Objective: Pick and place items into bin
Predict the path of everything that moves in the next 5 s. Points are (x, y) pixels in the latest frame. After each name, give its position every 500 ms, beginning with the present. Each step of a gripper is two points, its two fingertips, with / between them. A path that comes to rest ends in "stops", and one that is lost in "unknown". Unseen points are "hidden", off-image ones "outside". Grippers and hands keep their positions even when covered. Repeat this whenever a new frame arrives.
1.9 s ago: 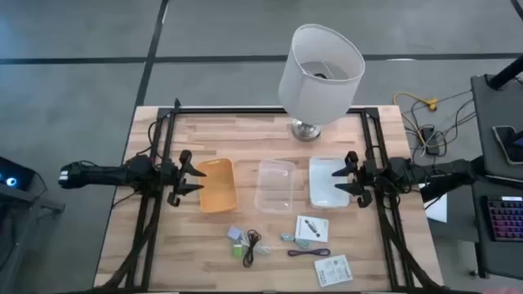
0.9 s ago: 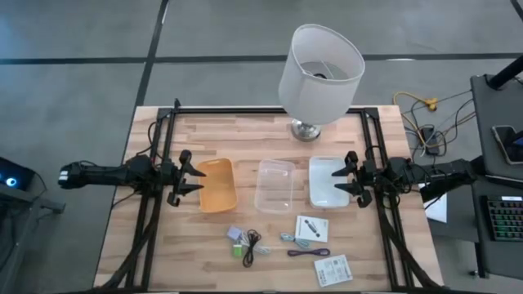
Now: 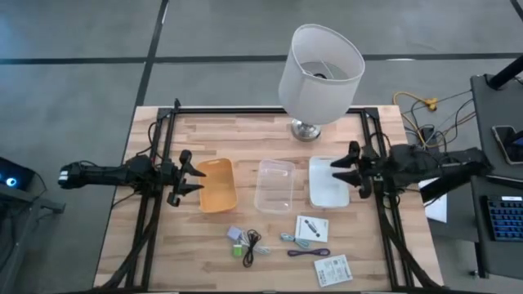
robot's left gripper: (207, 177)/(205, 186) (207, 173)/(205, 182) (174, 155)/(168, 165) (179, 142)/(174, 149) (231, 198)/(230, 206) (249, 235)/(252, 243) (254, 236)/(259, 240) (255, 241)/(266, 249) (246, 237)/(258, 244) (253, 230)/(257, 233) (260, 231)/(262, 232)
robot's right gripper: (329, 175)/(328, 167) (325, 192)/(325, 184) (315, 194)/(319, 187) (307, 195)/(311, 187) (320, 202)/(323, 193) (327, 217)/(334, 203) (333, 207)/(344, 193) stops

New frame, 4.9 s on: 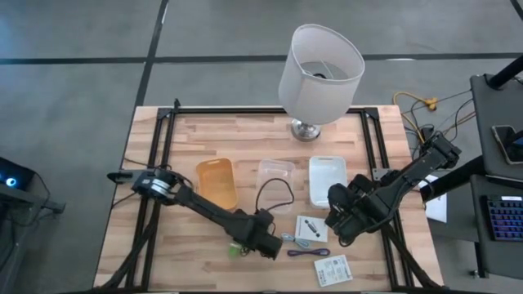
black cable: (249, 238) hidden (218, 191) hidden hidden (221, 191) stops
purple cable: (309, 252) (309, 252) (309, 252) (309, 252) (309, 252) (309, 252) (309, 252) (309, 252) (308, 251) (302, 242) (295, 233)
robot's left gripper: (258, 232)/(260, 234) (232, 192)/(234, 193) (209, 180)/(216, 179) (249, 195)/(255, 204) (256, 229)/(261, 242) (266, 241)/(269, 251) (267, 240)/(270, 250) (266, 240)/(269, 250) (266, 240)/(269, 250) (267, 239)/(269, 249) (272, 226)/(272, 244)
robot's right gripper: (332, 205)/(342, 191) (331, 205)/(341, 191) (329, 207)/(339, 193) (322, 224)/(327, 206) (344, 261)/(340, 242) (327, 269)/(324, 255) (315, 261)/(314, 248) (312, 259)/(313, 247) (308, 247)/(308, 244) (311, 252)/(311, 251) (299, 234)/(299, 234)

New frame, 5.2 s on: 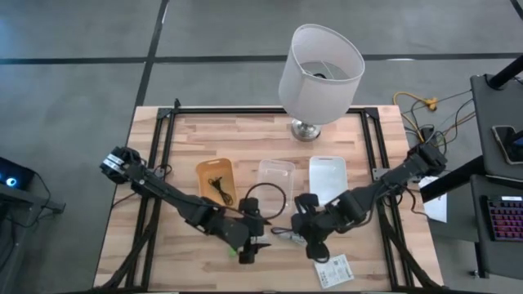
purple cable: (292, 230) (284, 227) (281, 222) (270, 212) (253, 198) hidden hidden hidden (217, 185) stops
robot's left gripper: (271, 225)/(271, 244) (274, 214)/(275, 231) (274, 221)/(275, 224) (265, 219)/(265, 219) (209, 194)/(209, 194) (204, 179)/(204, 179) (215, 188)/(221, 197) (247, 211)/(253, 223) (250, 234)/(255, 248) stops
robot's right gripper: (296, 229)/(296, 229) (288, 227)/(288, 226) (285, 221)/(285, 220) (291, 220)/(291, 216) (303, 216)/(305, 203) (304, 214)/(307, 203) (308, 221)/(310, 209) (312, 229)/(313, 218) (298, 245)/(296, 234) (291, 245)/(290, 234) (297, 241)/(297, 233)

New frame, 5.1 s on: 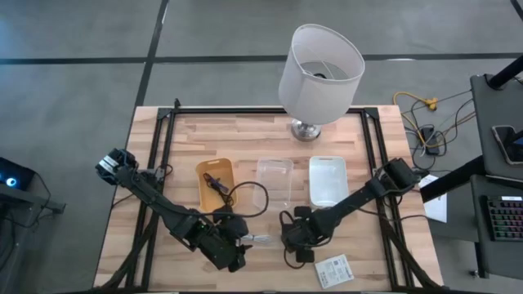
light blue cable: hidden (287, 240) (279, 212) (276, 209) (272, 205) (270, 202) (270, 201) hidden hidden (208, 192) (208, 192)
robot's left gripper: (248, 232)/(252, 246) (249, 229)/(254, 243) (262, 209)/(269, 221) (263, 195)/(272, 204) (268, 192)/(276, 200) (264, 192)/(271, 199) (267, 192)/(268, 193) (205, 179)/(207, 179) (210, 185)/(213, 186) (245, 217)/(247, 222) (257, 237)/(258, 245)
robot's right gripper: (297, 241)/(297, 233) (294, 237)/(294, 236) (279, 215)/(279, 214) (271, 208)/(271, 208) (269, 207)/(269, 207) (268, 206)/(268, 205) (270, 209)/(271, 203) (301, 205)/(305, 195) (296, 204)/(302, 194) (301, 214)/(304, 203) (311, 224)/(314, 213)

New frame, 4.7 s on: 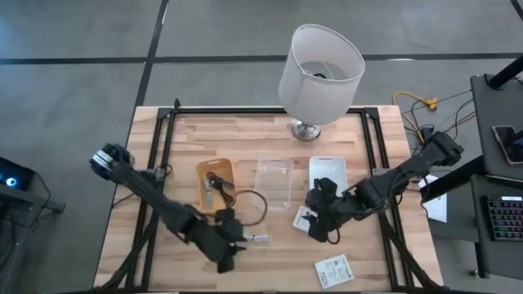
white cable: (255, 236) (255, 236) (255, 236) (255, 236) (255, 236) (250, 222) (239, 206) (209, 185) (212, 196) hidden (212, 198)
robot's left gripper: (247, 240)/(248, 247) (257, 237)/(257, 250) (256, 234)/(255, 247) (254, 234)/(254, 246) (255, 236)/(254, 242) (254, 238)/(254, 240) (243, 200)/(245, 201) (211, 186)/(214, 185) (211, 183)/(218, 181) (234, 218)/(238, 227) (233, 252)/(241, 258)
robot's right gripper: (303, 217)/(306, 205) (315, 230)/(318, 218) (316, 229)/(319, 218) (315, 229)/(319, 219) (315, 229)/(319, 218) (315, 229)/(319, 218) (314, 227)/(318, 216) (312, 223)/(316, 213) (312, 223)/(316, 213) (313, 226)/(316, 215) (313, 227)/(317, 216)

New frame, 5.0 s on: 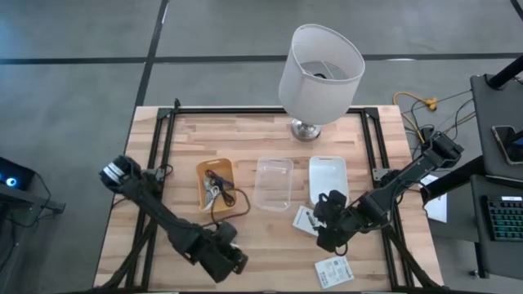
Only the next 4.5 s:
robot's left gripper: (233, 252)/(241, 258) (223, 251)/(235, 255) (230, 251)/(242, 256) (236, 248)/(248, 251) (232, 250)/(244, 253) (244, 241)/(250, 254) stops

